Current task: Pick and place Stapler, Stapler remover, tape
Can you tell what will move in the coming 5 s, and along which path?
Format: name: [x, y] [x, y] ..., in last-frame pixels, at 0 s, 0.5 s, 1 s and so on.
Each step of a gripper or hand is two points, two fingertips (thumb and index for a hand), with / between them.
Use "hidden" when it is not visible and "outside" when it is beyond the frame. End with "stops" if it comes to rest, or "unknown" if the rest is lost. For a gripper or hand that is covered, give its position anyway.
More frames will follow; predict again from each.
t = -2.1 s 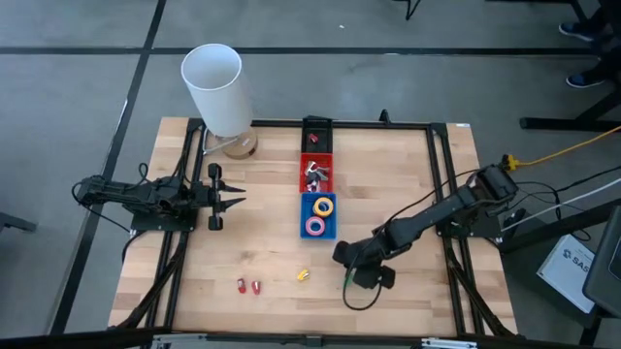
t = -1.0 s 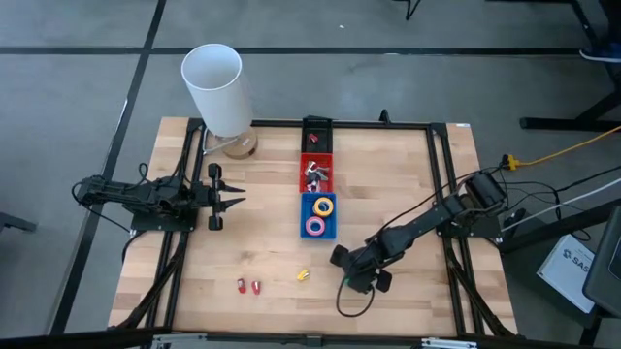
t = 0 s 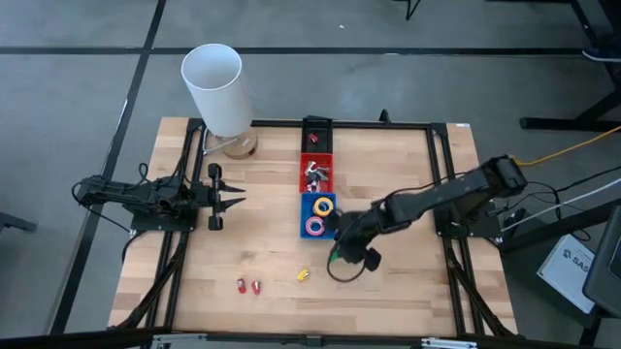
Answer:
green mini stapler: [334, 256] [329, 217] [324, 177] [322, 138] [322, 127] [322, 131] [322, 137] [321, 143] stops
hand on the left: outside outside outside [376, 347]/[393, 341] [359, 345]/[380, 322] [355, 345]/[376, 325] [355, 347]/[375, 333] [355, 347]/[374, 341] outside outside outside
robot's right gripper: [335, 256]/[331, 252] [329, 218]/[327, 214] [326, 180]/[324, 175] [322, 139]/[322, 134] [323, 131]/[324, 127] [320, 131]/[321, 125] [320, 133]/[322, 125] [322, 139]/[323, 131] [319, 174]/[318, 164] [322, 228]/[318, 218] [325, 244]/[321, 234]

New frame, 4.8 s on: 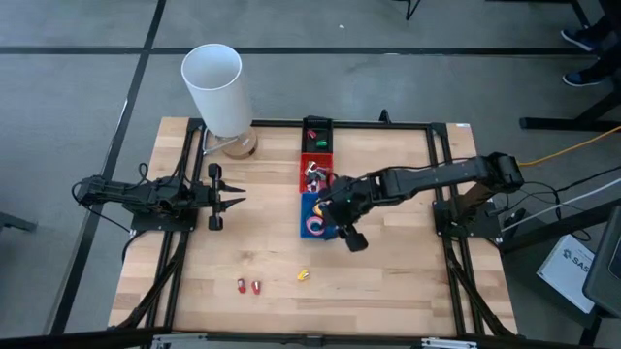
yellow mini stapler: [303, 275] [303, 275] [303, 275] [303, 275] hidden hidden hidden hidden [278, 277] [281, 251] [290, 202]
robot's right gripper: [325, 241]/[320, 231] [322, 246]/[319, 236] [311, 280]/[309, 269] [305, 296]/[302, 286] [303, 298]/[296, 285] [302, 288]/[295, 270] [307, 279]/[303, 268] [306, 276]/[305, 272] [291, 287]/[289, 283] [281, 255]/[280, 251] [292, 205]/[291, 201]

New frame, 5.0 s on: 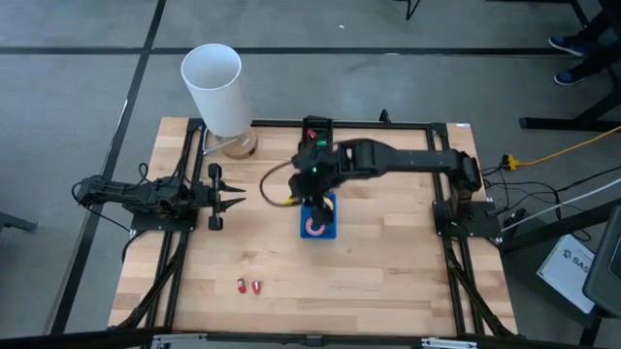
yellow mini stapler: [290, 202] [297, 154] [303, 133] [311, 132] [316, 138] [316, 141] hidden hidden hidden [316, 141] [316, 141]
hand on the left: outside outside [307, 344]/[323, 321] [314, 345]/[326, 317] [321, 346]/[329, 314] [310, 347]/[326, 319] [314, 347]/[323, 340] outside outside outside outside
robot's right gripper: [292, 205]/[291, 201] [299, 159]/[299, 155] [308, 127]/[308, 124] [317, 136]/[318, 133] [318, 142]/[320, 136] [316, 141]/[320, 131] [310, 143]/[314, 130] [300, 160]/[302, 145] [294, 192]/[295, 176] [279, 190]/[281, 174] [272, 195]/[275, 179]

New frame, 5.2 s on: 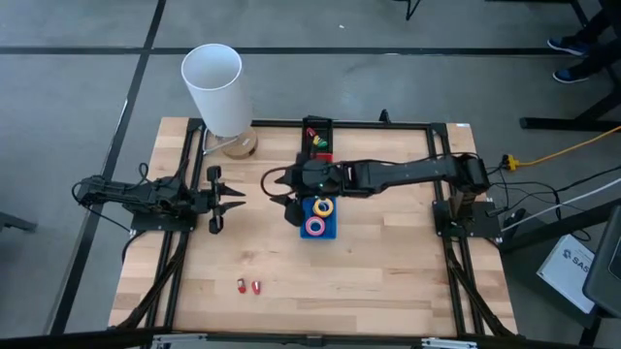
red mini stapler: [242, 286] [242, 286] [242, 286] [242, 286] [242, 286] [242, 286] [242, 286] [242, 286] [242, 286] [244, 285] [254, 255]
robot's left gripper: [245, 196]/[246, 202] [246, 191]/[246, 196] [246, 190]/[245, 193] [248, 194]/[247, 199] [251, 212]/[248, 219] [243, 247]/[234, 256] [247, 273]/[235, 282] [246, 273]/[235, 280] [246, 285]/[237, 290] [244, 285]/[241, 287] [256, 262]/[255, 265]
robot's right gripper: [271, 198]/[276, 182] [271, 202]/[275, 185] [271, 202]/[275, 185] [272, 202]/[276, 185] [273, 203]/[278, 186] [274, 211]/[277, 194] [279, 215]/[281, 198] [281, 215]/[282, 199] [280, 215]/[282, 199] [280, 215]/[283, 199] [283, 216]/[287, 201]

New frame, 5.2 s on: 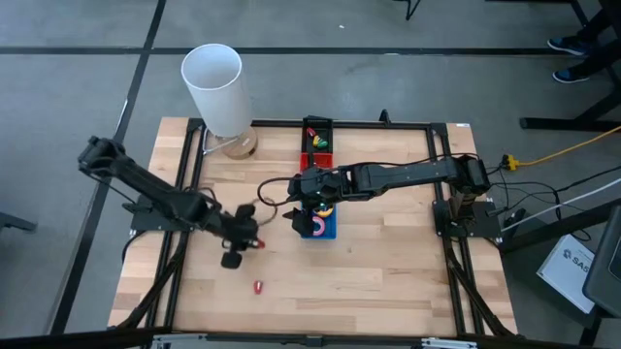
red mini stapler: [258, 243] [271, 214] [278, 201] [279, 201] [282, 201] hidden hidden [312, 136] [311, 133] hidden hidden
robot's left gripper: [259, 244]/[258, 248] [277, 203]/[278, 207] [282, 202]/[282, 206] [283, 200]/[283, 206] [282, 193]/[283, 206] [277, 195]/[277, 210] [274, 204]/[273, 219] [273, 206]/[272, 220] [273, 205]/[272, 219] [272, 207]/[271, 221] [272, 215]/[268, 229]
robot's right gripper: [284, 216]/[288, 201] [283, 214]/[286, 198] [282, 208]/[285, 192] [283, 203]/[283, 199] [289, 201]/[290, 198] [303, 176]/[304, 172] [310, 159]/[312, 156] [320, 144]/[322, 142] [320, 143]/[326, 138] [315, 152]/[324, 144] [303, 165]/[310, 157]

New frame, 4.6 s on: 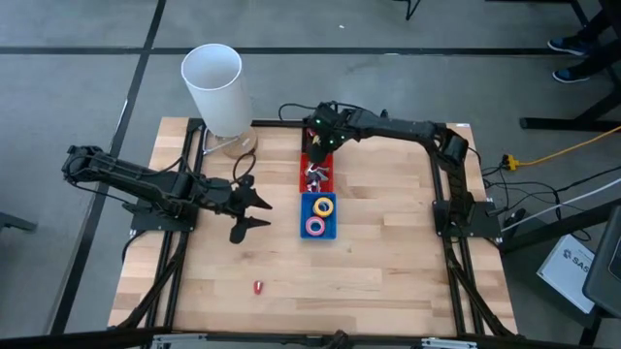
red mini stapler: [258, 287] [258, 287] [258, 287] [258, 287] hidden hidden hidden [278, 265] [282, 263] stops
robot's left gripper: [272, 209]/[271, 223] [271, 219]/[265, 233] [257, 257]/[246, 269] [258, 286]/[245, 295] [264, 292]/[252, 298] [260, 287]/[251, 292] [258, 287]/[255, 290] [280, 265]/[279, 269] [290, 258]/[289, 262] [289, 263]/[288, 267] [288, 264]/[287, 269]
robot's right gripper: [314, 153]/[322, 146] [301, 174]/[308, 164] [302, 227]/[308, 214] [297, 266]/[305, 254] [301, 282]/[308, 269] [301, 282]/[308, 269] [301, 282]/[308, 269] [292, 275]/[298, 260] [290, 267]/[293, 254] stops

